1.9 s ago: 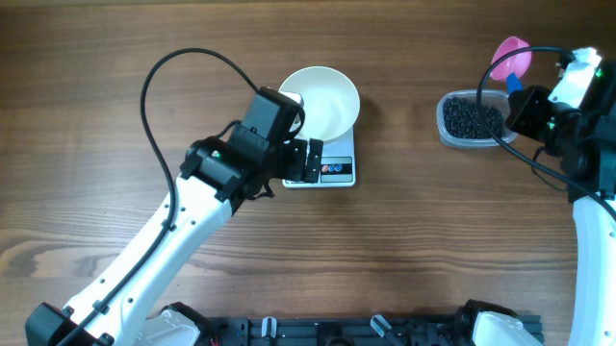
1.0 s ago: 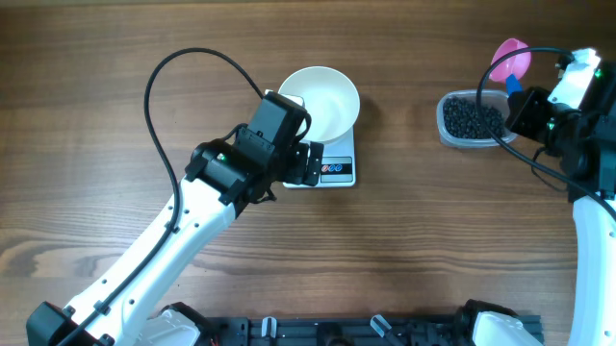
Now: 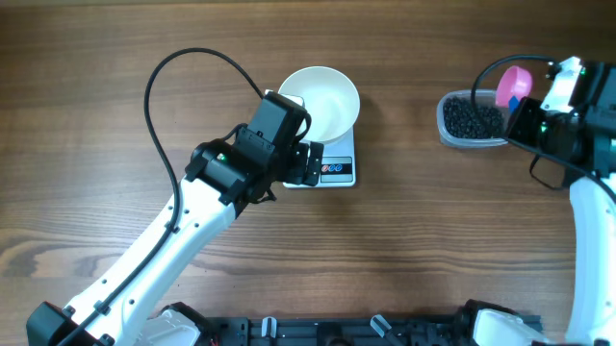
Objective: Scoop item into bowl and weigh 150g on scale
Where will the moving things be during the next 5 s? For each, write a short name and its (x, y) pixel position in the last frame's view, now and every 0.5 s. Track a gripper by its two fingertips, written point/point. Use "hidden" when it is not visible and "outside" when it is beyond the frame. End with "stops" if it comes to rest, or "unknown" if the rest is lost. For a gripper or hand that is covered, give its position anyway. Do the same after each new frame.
pink scoop with blue handle: (514, 89) (499, 104) (493, 111) (487, 111) (480, 113) (478, 114) (477, 116) (477, 116) (479, 116) (479, 113) (488, 109)
right gripper: (518, 107)/(512, 110) (502, 119)/(498, 121) (496, 123)/(491, 124) (488, 124)/(484, 126) (486, 126)/(482, 128) (486, 128)/(483, 131) (487, 130)/(483, 133) (489, 131)/(485, 134) (493, 133)/(490, 136) (494, 129)/(491, 132) (508, 128)/(506, 131)

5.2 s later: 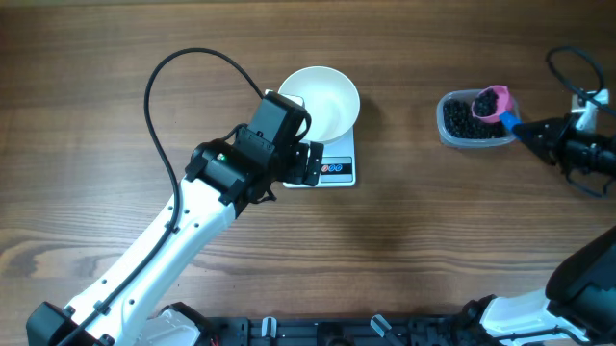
pink scoop with blue handle: (495, 108) (490, 89) (428, 79) (368, 86) (343, 89) (340, 81) (338, 73) (337, 66) (336, 59) (398, 55) (471, 70)
right gripper: (516, 127)/(514, 130) (516, 114)/(514, 117) (459, 103)/(458, 105) (401, 104)/(399, 107) (374, 105)/(371, 109) (368, 99)/(364, 103) (367, 94)/(363, 98) (367, 89)/(363, 94) (367, 85)/(363, 89) (423, 81)/(418, 86) (482, 92)/(477, 96)

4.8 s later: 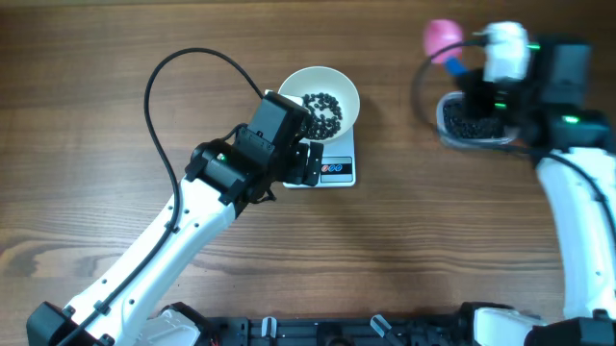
pink scoop with blue handle: (445, 46) (510, 105) (483, 112) (475, 115) (473, 115) (472, 114) (470, 113) (474, 111) (481, 105) (454, 90) (391, 84)
right gripper: (464, 74)/(458, 78) (509, 120)/(504, 122) (489, 126)/(484, 128) (483, 128)/(479, 131) (485, 130)/(481, 132) (485, 128)/(482, 132) (486, 127)/(482, 130) (492, 126)/(488, 130) (503, 123)/(500, 127) (481, 112)/(478, 115) (421, 104)/(419, 107)

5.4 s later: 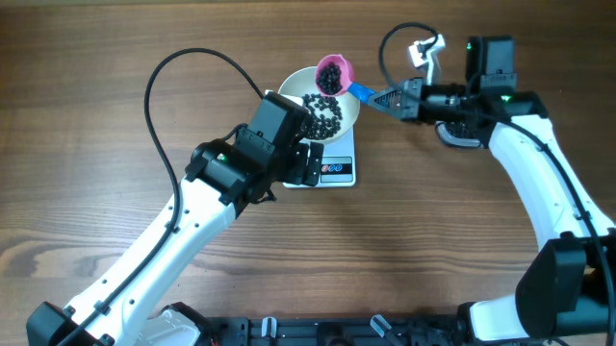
pink scoop with blue handle: (340, 79) (334, 77) (329, 77) (330, 77) (326, 78) (408, 66) (517, 95) (503, 111) (493, 113) (479, 116) (471, 116)
right gripper: (372, 97)/(371, 101) (362, 98)/(358, 102) (361, 99)/(357, 103) (362, 100)/(358, 104) (356, 100)/(352, 104) (428, 90)/(423, 93) (515, 113)/(509, 114) (502, 129)/(498, 130) (494, 133)/(489, 134) (483, 134)/(478, 136) (477, 134)/(472, 137)

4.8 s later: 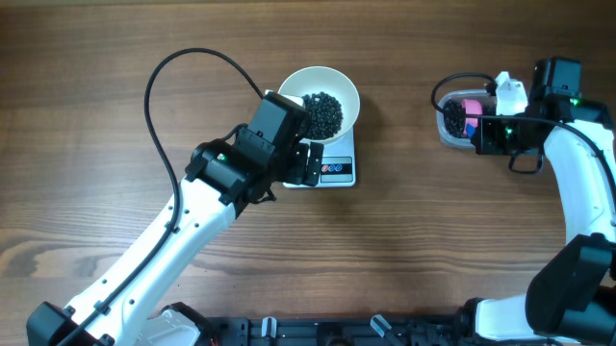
pink scoop with blue handle: (472, 116) (471, 117) (470, 117) (471, 116) (471, 113) (477, 112) (479, 101) (457, 86) (415, 83) (370, 84) (325, 85)
right gripper: (476, 135)/(472, 137) (478, 134)/(473, 137) (479, 133)/(474, 136) (481, 132)/(476, 135) (486, 130)/(482, 134) (496, 130)/(492, 134) (502, 124)/(498, 128) (485, 111)/(482, 115) (445, 108)/(441, 112) (400, 108)/(396, 112) (355, 108)/(351, 111)

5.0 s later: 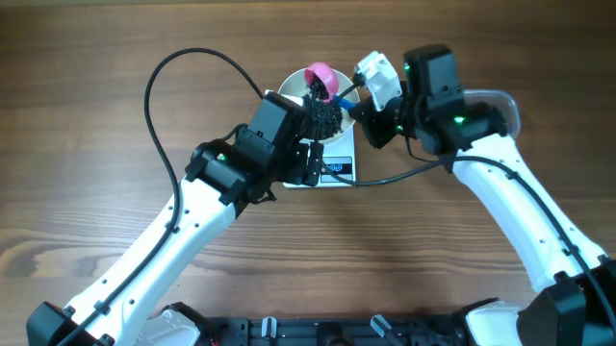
pink scoop with blue handle: (325, 85) (331, 73) (353, 63) (397, 63) (503, 96) (510, 94) (513, 88) (506, 94) (495, 92) (496, 68) (508, 33)
right gripper: (355, 108)/(351, 111) (364, 99)/(360, 104) (380, 91)/(376, 95) (416, 90)/(411, 94) (505, 114)/(500, 116) (508, 113)/(503, 115) (511, 107)/(505, 109) (506, 112)/(500, 115) (500, 112)/(494, 115) (503, 93)/(497, 96) (513, 65)/(506, 68)

